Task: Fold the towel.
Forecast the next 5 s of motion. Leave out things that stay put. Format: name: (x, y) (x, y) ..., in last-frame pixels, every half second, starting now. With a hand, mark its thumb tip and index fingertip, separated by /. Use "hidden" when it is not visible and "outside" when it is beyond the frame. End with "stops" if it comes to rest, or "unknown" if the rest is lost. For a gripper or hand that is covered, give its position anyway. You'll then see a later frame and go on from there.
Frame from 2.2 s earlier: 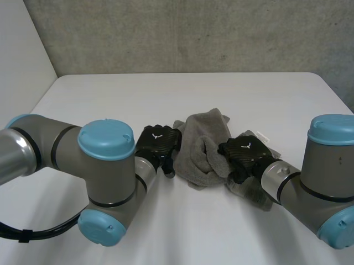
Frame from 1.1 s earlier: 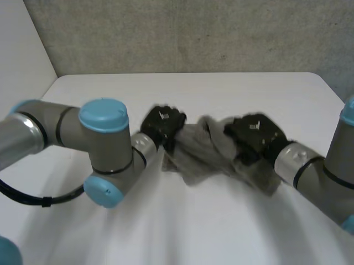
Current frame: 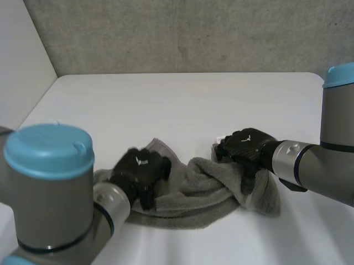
gray towel: (186, 188) (182, 187) (182, 187) (182, 189) (179, 186) (180, 187) (178, 183) (176, 134) (190, 101) (203, 152) (200, 151)
left robot hand: (148, 207)/(165, 177) (147, 164)/(161, 137) (155, 176)/(173, 147) (154, 165)/(169, 148) (151, 151)/(163, 135) (151, 164)/(165, 144) (153, 159)/(168, 138) (142, 115)/(153, 94) (119, 105)/(126, 82) (113, 153)/(121, 133) (103, 142)/(110, 121)
right robot hand: (246, 192)/(218, 158) (252, 176)/(227, 138) (249, 186)/(222, 149) (248, 187)/(222, 152) (240, 173)/(221, 154) (237, 181)/(216, 162) (236, 172)/(216, 153) (237, 129)/(221, 107) (242, 128)/(227, 107) (242, 189)/(225, 172) (239, 201)/(223, 173)

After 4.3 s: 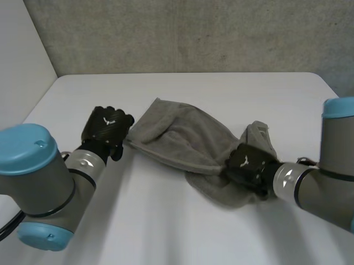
gray towel: (205, 152) (201, 151) (198, 150) (189, 131) (178, 98) (168, 81) (162, 125) (160, 135) (164, 126) (176, 93) (173, 73)
left robot hand: (117, 157)/(125, 137) (107, 147)/(114, 126) (97, 136)/(103, 115) (87, 105)/(93, 83) (77, 60)/(82, 38) (69, 37)/(73, 14) (64, 102)/(70, 80) (57, 117)/(65, 97) (50, 109)/(58, 86) (27, 65)/(36, 33) (54, 47)/(62, 21)
right robot hand: (243, 185)/(226, 171) (241, 196)/(224, 172) (238, 207)/(221, 173) (241, 168)/(225, 133) (249, 95)/(234, 65) (254, 54)/(240, 30) (250, 143)/(234, 122) (257, 168)/(252, 149) (276, 142)/(268, 123) (334, 63)/(309, 32) (309, 60)/(290, 34)

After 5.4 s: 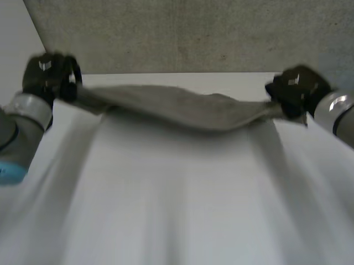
gray towel: (180, 108) (185, 137) (187, 148) (186, 140) (196, 144) (217, 146) (239, 149) (225, 149) (202, 151) stops
left robot hand: (70, 99)/(79, 84) (74, 120)/(84, 105) (84, 127)/(92, 113) (95, 120)/(99, 93) (96, 125)/(99, 77) (98, 133)/(103, 83) (101, 141)/(106, 89) (102, 135)/(107, 81) (119, 137)/(128, 82) (158, 146)/(172, 93) (138, 134)/(151, 77)
right robot hand: (289, 114)/(272, 96) (294, 134)/(272, 116) (286, 137)/(264, 119) (275, 119)/(258, 92) (295, 120)/(280, 81) (322, 134)/(314, 102) (349, 147)/(347, 123) (261, 110)/(248, 91) (196, 156)/(181, 137) (257, 169)/(244, 147) (253, 149)/(238, 125)

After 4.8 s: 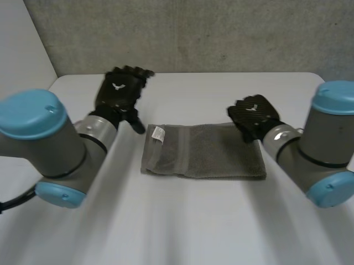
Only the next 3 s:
gray towel: (202, 151) (202, 151) (202, 151) (204, 150) (201, 149) (193, 150) (186, 151)
left robot hand: (141, 131)/(153, 73) (133, 140)/(147, 83) (133, 141)/(142, 102) (130, 138)/(136, 119) (135, 140)/(141, 116) (148, 145)/(154, 105) (158, 149)/(164, 97)
right robot hand: (247, 139)/(231, 115) (263, 167)/(251, 143) (266, 178)/(255, 154) (268, 169)/(258, 151) (257, 165)/(245, 141) (236, 166)/(220, 129) (221, 167)/(201, 119)

